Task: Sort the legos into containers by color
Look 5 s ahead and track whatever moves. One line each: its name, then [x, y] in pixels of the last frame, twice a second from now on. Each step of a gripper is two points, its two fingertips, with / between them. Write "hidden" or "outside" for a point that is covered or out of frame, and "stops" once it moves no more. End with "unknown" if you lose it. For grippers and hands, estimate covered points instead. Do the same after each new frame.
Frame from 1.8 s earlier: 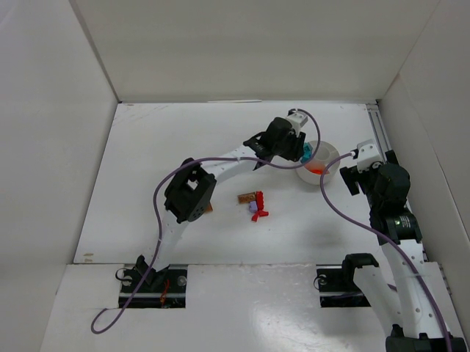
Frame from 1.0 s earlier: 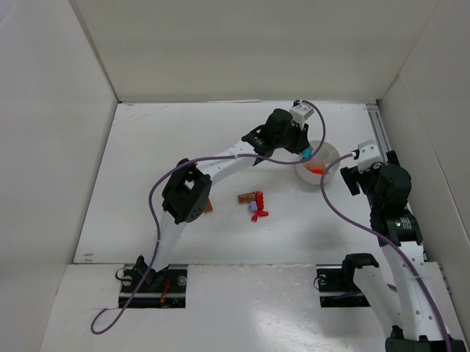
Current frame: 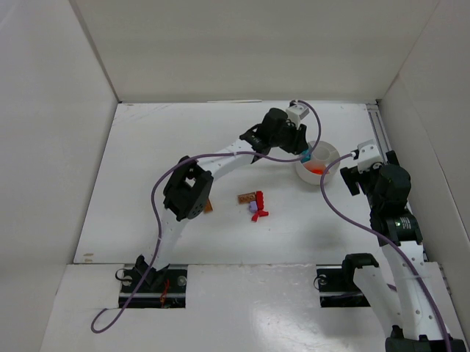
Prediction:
round white divided container: [318, 163] [322, 165] [326, 166] stops
teal lego brick: [306, 153] [311, 154] [315, 152] stops
long red lego brick: [259, 200] [259, 200] [259, 200] [259, 200] [259, 200] [259, 200] [259, 200] [259, 200] hidden hidden [338, 149]
robot's left gripper: [301, 143]/[307, 147] [303, 148]/[308, 152] [312, 152]/[313, 153] [317, 153]/[319, 155] [312, 154]/[319, 159] [276, 149]/[294, 162] [201, 181]/[226, 179] [189, 197]/[213, 189] [193, 198]/[216, 192] [195, 197]/[218, 192] [206, 193]/[228, 191]
robot's right gripper: [356, 172]/[386, 162] [356, 172]/[386, 162] [356, 172]/[386, 162] [356, 172]/[386, 162] [356, 172]/[386, 162] [351, 169]/[380, 157] [274, 199]/[288, 177] [254, 197]/[273, 186] [256, 198]/[264, 195] [260, 188]/[265, 185] [331, 150]/[337, 148]

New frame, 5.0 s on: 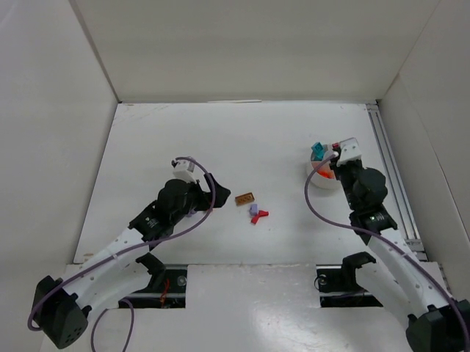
long red lego brick: [338, 149] hidden [345, 163] [346, 163] [344, 165] [344, 166] [344, 166] [344, 166] [344, 166] [344, 166] hidden
robot's left gripper: [207, 192]/[229, 191] [212, 192]/[235, 191] [213, 192]/[236, 191] [214, 191]/[236, 190] [215, 192]/[237, 191] [214, 192]/[236, 191] [208, 201]/[229, 197] [205, 204]/[227, 200] [206, 205]/[228, 202] [219, 208]/[239, 210] [233, 219]/[254, 226]
robot's right gripper: [335, 149]/[342, 147] [346, 161]/[352, 159] [342, 163]/[349, 162] [344, 160]/[351, 160] [338, 160]/[353, 159] [337, 154]/[363, 147] [269, 220]/[271, 197] [263, 221]/[263, 205] [262, 212]/[262, 208] [296, 177]/[298, 173] [341, 170]/[345, 167]

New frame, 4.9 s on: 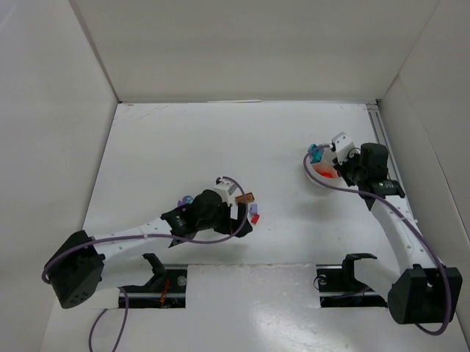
small red lego piece: [255, 219] hidden [255, 219] hidden hidden hidden hidden hidden hidden [345, 159] [345, 159]
robot's left gripper: [230, 220]/[251, 227] [239, 215]/[260, 223] [244, 217]/[263, 225] [253, 219]/[262, 222] [264, 218]/[268, 220] [318, 175]/[321, 178] [348, 161]/[351, 165] [340, 159]/[344, 163] [337, 155]/[348, 166] [309, 138]/[332, 156] [210, 178]/[237, 180]
robot's right gripper: [343, 169]/[346, 167] [339, 167]/[343, 164] [339, 164]/[356, 154] [341, 170]/[360, 159] [347, 171]/[369, 160] [383, 179]/[420, 179] [389, 183]/[427, 186] [392, 184]/[430, 189] [392, 184]/[431, 189] [387, 182]/[424, 183] [308, 178]/[329, 160]

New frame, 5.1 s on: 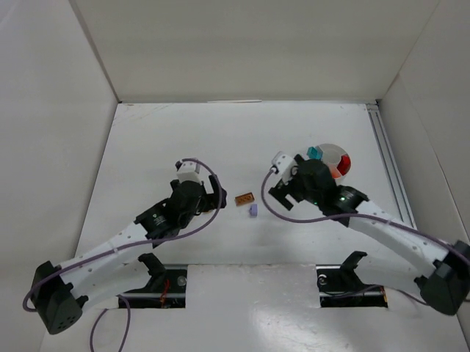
robot's left gripper: [199, 193]/[225, 191] [193, 202]/[218, 196] [193, 203]/[217, 196] [195, 204]/[220, 198] [190, 171]/[214, 163] [182, 178]/[205, 167] [181, 179]/[204, 168] [181, 181]/[204, 171] [179, 182]/[203, 172] [172, 203]/[194, 188] [170, 218]/[180, 200]
robot's right gripper: [279, 193]/[295, 172] [250, 209]/[269, 194] [251, 210]/[257, 206] [264, 177]/[270, 174] [320, 127]/[325, 121] [330, 143]/[333, 137] [328, 143]/[330, 138] [327, 146]/[330, 141] [327, 149]/[334, 137] [326, 146]/[341, 124] [325, 147]/[340, 126]

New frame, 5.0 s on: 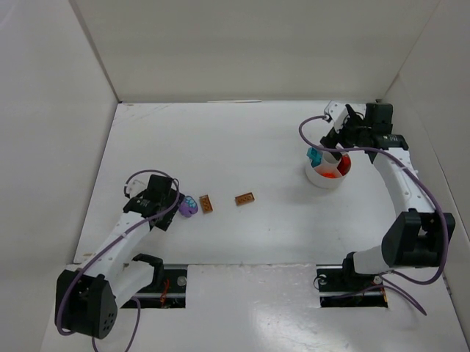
rounded purple lego with blue print: [190, 205] [190, 204] [191, 204] [193, 203] [198, 209] [201, 212] [202, 211] [202, 210] [202, 210] hidden hidden
purple lego brick: [184, 210] [184, 208] [184, 208] [187, 206] [191, 212] [193, 217] [194, 211] [188, 184] [167, 178] [160, 185] [152, 191]
robot's left gripper: [170, 218]/[180, 200] [173, 210]/[179, 198] [175, 206]/[182, 196] [180, 200]/[186, 194] [182, 207]/[191, 200] [185, 210]/[188, 207] [187, 203]/[190, 201] [178, 170]/[181, 168] [153, 168]/[155, 165] [139, 181]/[141, 178] [138, 183]/[140, 179]
robot's right gripper: [325, 147]/[340, 126] [324, 148]/[339, 128] [324, 149]/[339, 129] [325, 150]/[339, 130] [324, 151]/[338, 131] [324, 151]/[338, 131] [313, 152]/[325, 131] [254, 186]/[254, 161] [219, 216]/[218, 190] [202, 217]/[213, 196] [196, 219]/[205, 202]

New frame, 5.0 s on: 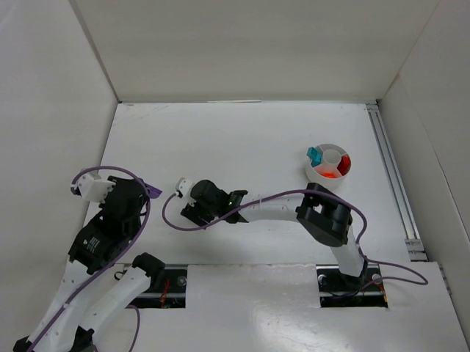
rounded purple lego with blue print: hidden hidden hidden hidden [326, 138] [327, 140] [330, 148] [330, 149] [330, 149] hidden hidden
purple lego brick: [152, 191] [159, 194] [172, 197] [177, 194] [177, 194] [176, 194] [177, 194] [190, 181] [242, 135] [275, 137] hidden
robot's left gripper: [137, 183]/[140, 179] [138, 184]/[140, 180] [157, 187]/[160, 184] [163, 184]/[166, 181] [164, 184]/[167, 181] [164, 184]/[167, 181] [164, 184]/[167, 181] [176, 171]/[179, 169] [245, 118]/[248, 117] [280, 122]/[283, 122] [281, 123]/[284, 123]
robot's right gripper: [196, 219]/[204, 202] [199, 215]/[204, 205] [266, 161]/[274, 153] [320, 141]/[327, 133] [326, 144]/[332, 135] [327, 147]/[333, 138] [329, 146]/[338, 134] [335, 145]/[354, 127] [337, 143]/[360, 122] [277, 153]/[286, 129] [278, 136]/[283, 128]

